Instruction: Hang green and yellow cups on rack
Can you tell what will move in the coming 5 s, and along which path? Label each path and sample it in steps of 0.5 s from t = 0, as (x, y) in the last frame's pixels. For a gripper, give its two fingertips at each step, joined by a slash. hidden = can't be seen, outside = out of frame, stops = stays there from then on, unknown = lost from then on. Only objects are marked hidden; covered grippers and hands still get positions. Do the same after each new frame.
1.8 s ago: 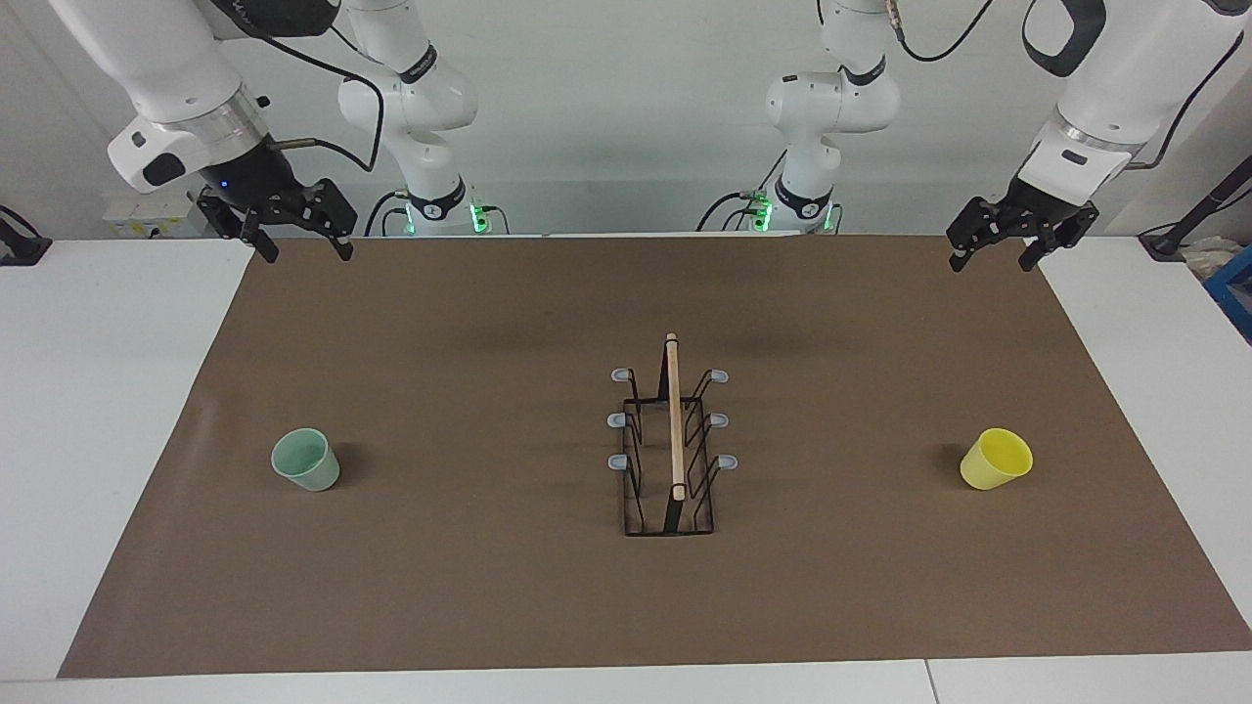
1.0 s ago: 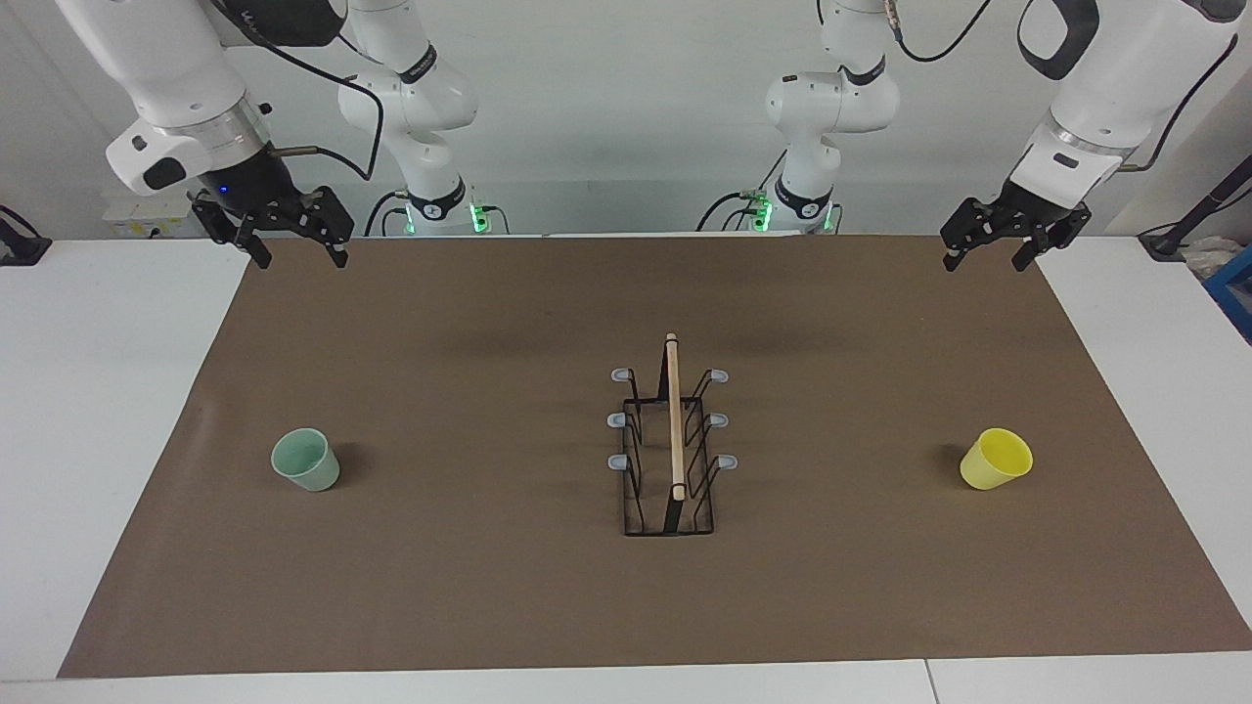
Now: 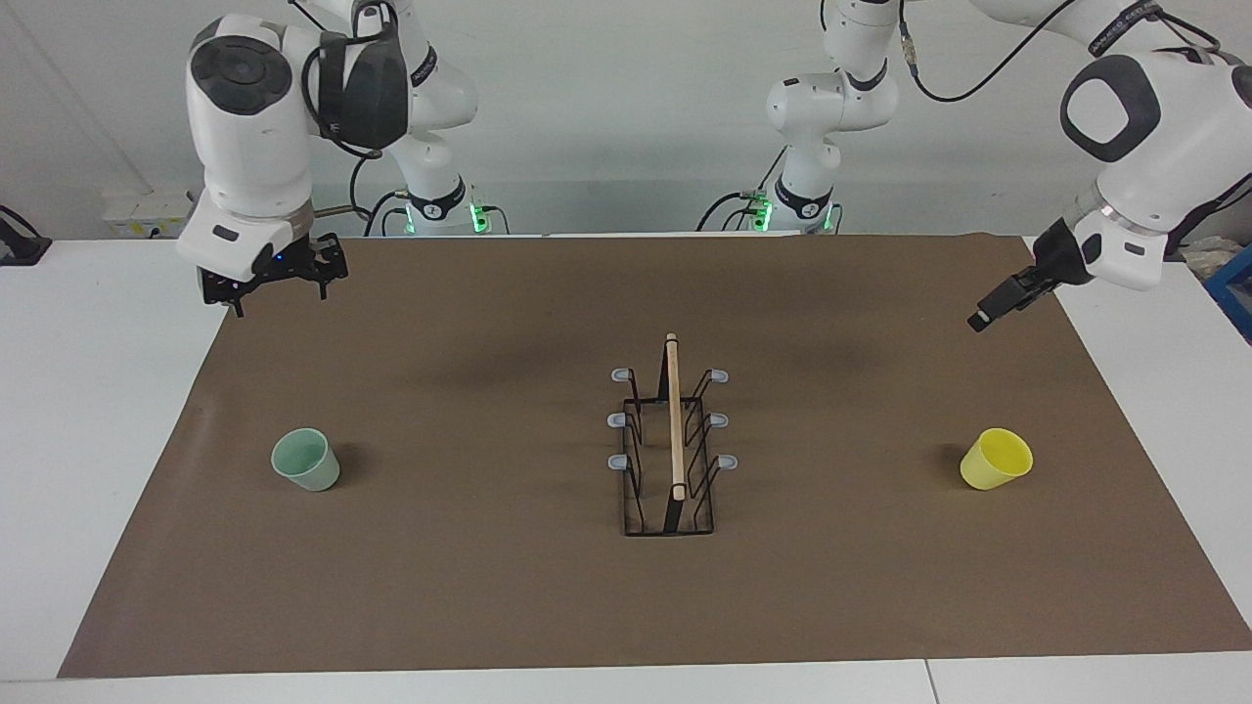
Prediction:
green cup: (305, 460) (305, 460) (305, 460) (305, 460) (305, 460) (305, 460) (305, 460) (303, 460) (298, 456) (292, 452) (297, 433)
robot's left gripper: (977, 324)/(1016, 305) (1007, 406)/(1016, 369) (1054, 462)/(1031, 416) (1066, 476)/(1030, 430) (1033, 483)/(994, 436) (1019, 472)/(980, 425) (1014, 472)/(975, 425) (1012, 476)/(972, 430) (1003, 487)/(962, 442) (985, 492)/(955, 461) (1012, 487)/(979, 455)
robot's right gripper: (242, 309)/(318, 294) (256, 337)/(306, 296) (302, 399)/(317, 348) (329, 445)/(331, 395) (359, 468)/(354, 419) (357, 478)/(350, 431) (346, 479)/(340, 433) (322, 483)/(317, 439) (306, 485)/(300, 442) (299, 482)/(296, 451) (303, 470)/(305, 439)

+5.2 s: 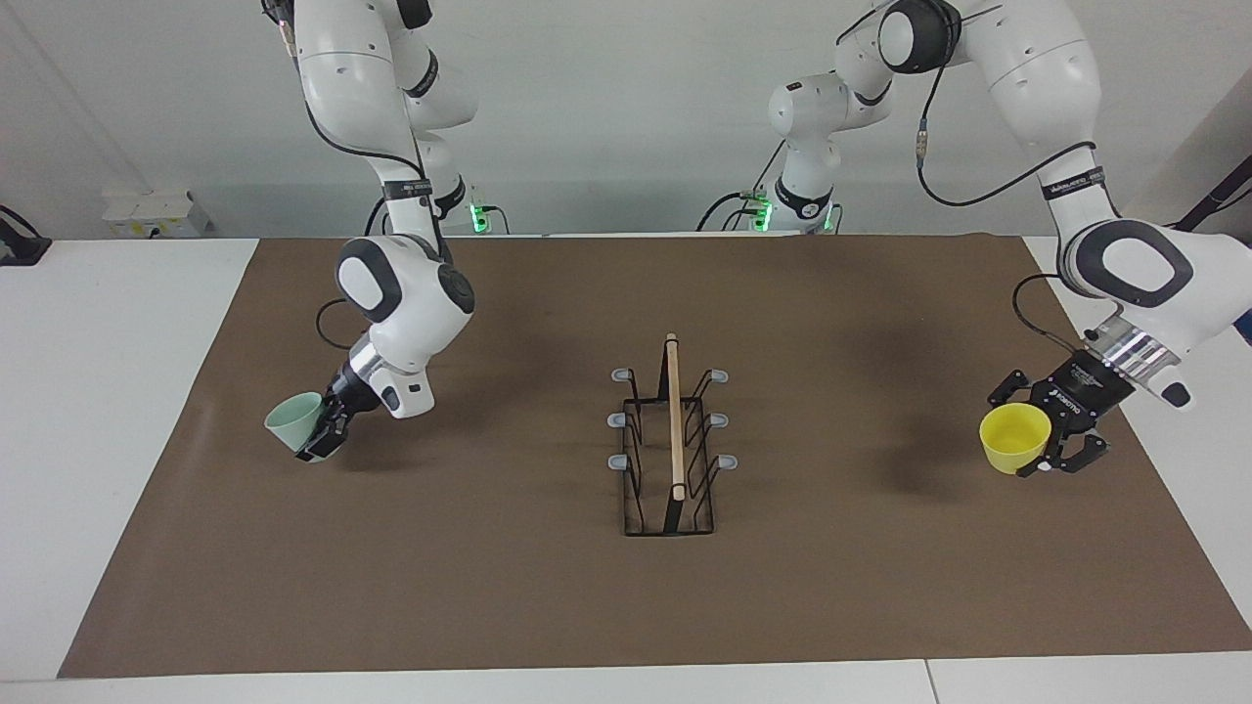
green cup: (299, 424) (331, 407) (408, 400) (454, 380) (466, 355) (439, 316) (397, 266) (439, 269) (520, 288) (560, 322) (591, 348)
yellow cup: (1015, 436) (950, 403) (870, 375) (839, 369) (807, 371) (779, 377) (741, 386) (736, 378) (718, 389) stops
robot's left gripper: (1021, 475)/(986, 442) (962, 442)/(944, 408) (880, 415)/(884, 384) (826, 401)/(850, 373) (796, 399)/(831, 377) (769, 405)/(805, 385) (730, 417)/(765, 398) (730, 405)/(763, 384) (724, 396)/(769, 366) (737, 389)/(788, 356) (764, 414)/(816, 385)
robot's right gripper: (303, 457)/(312, 427) (327, 435)/(349, 407) (391, 423)/(420, 395) (453, 405)/(481, 373) (463, 385)/(489, 350) (444, 343)/(469, 305) (399, 287)/(422, 247) (442, 281)/(464, 244) (526, 298)/(551, 263) (567, 335)/(589, 301) (591, 362)/(612, 328)

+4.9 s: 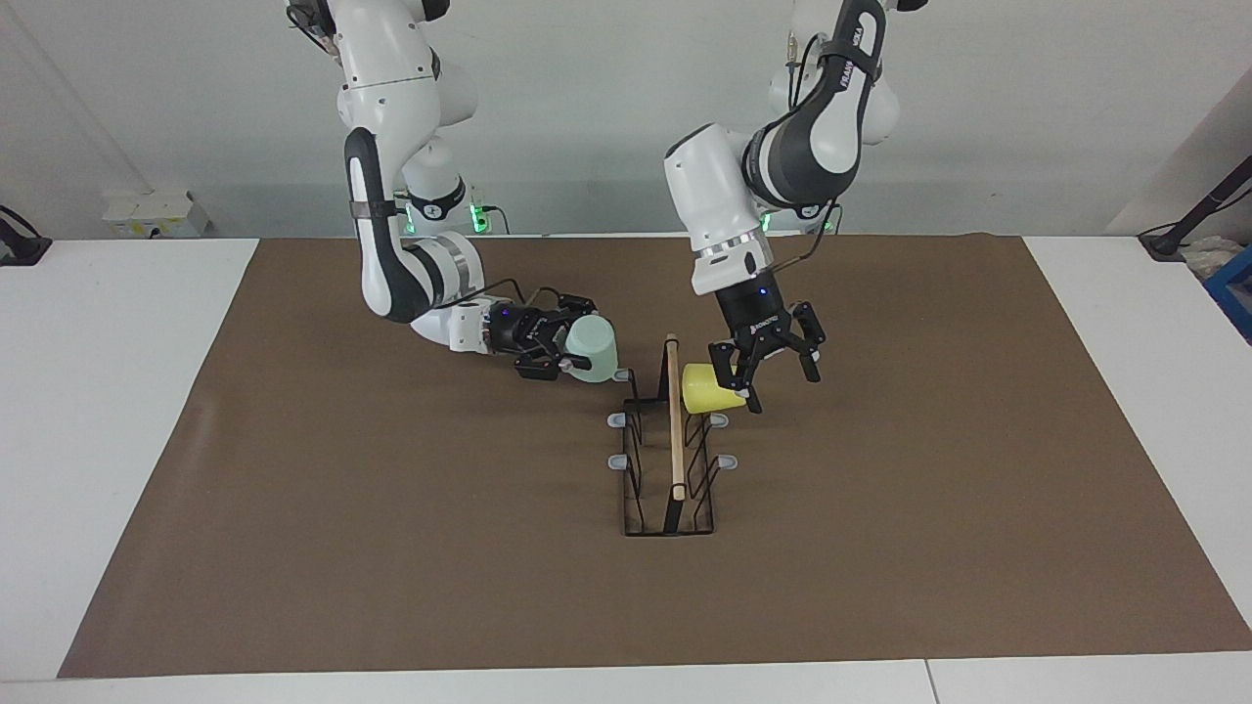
green cup: (589, 348) (608, 350) (607, 358) (616, 358) (624, 377) (624, 391) stops
robot's left gripper: (761, 412)/(813, 383) (769, 417)/(810, 396) (768, 400)/(778, 395) (733, 381)/(743, 377) (722, 360)/(733, 357) (803, 340)/(814, 338) (894, 324)/(913, 322) (962, 308)/(994, 306) (953, 291)/(1018, 288) (962, 273)/(1029, 271) (963, 268)/(1029, 267)
robot's right gripper: (590, 361)/(611, 327) (610, 363)/(632, 329) (608, 372)/(630, 338) (619, 373)/(640, 338) (618, 377)/(640, 340) (606, 387)/(636, 341) (613, 388)/(644, 342) (582, 347)/(619, 302) (504, 346)/(539, 300) (488, 339)/(516, 287) (437, 322)/(466, 268)

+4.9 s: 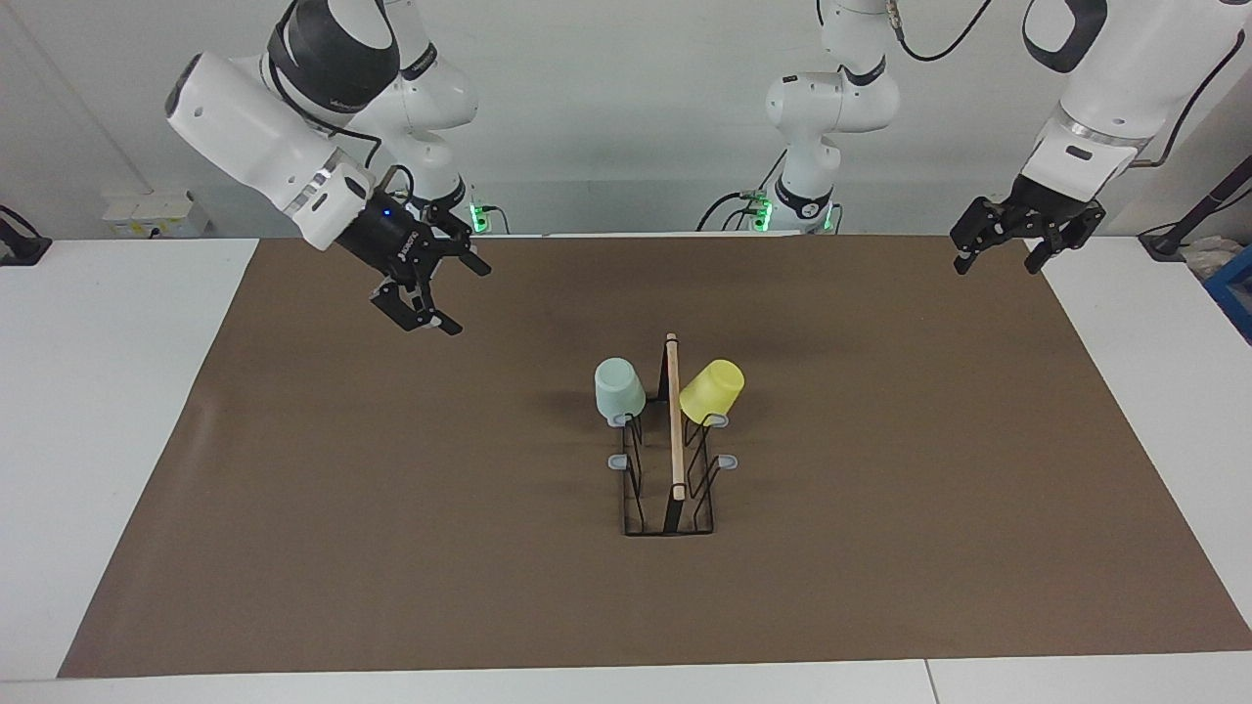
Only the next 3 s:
robot's right gripper: (444, 324)/(471, 270) (368, 315)/(410, 267) (323, 298)/(385, 268) (287, 303)/(353, 282) (272, 298)/(342, 288) stops

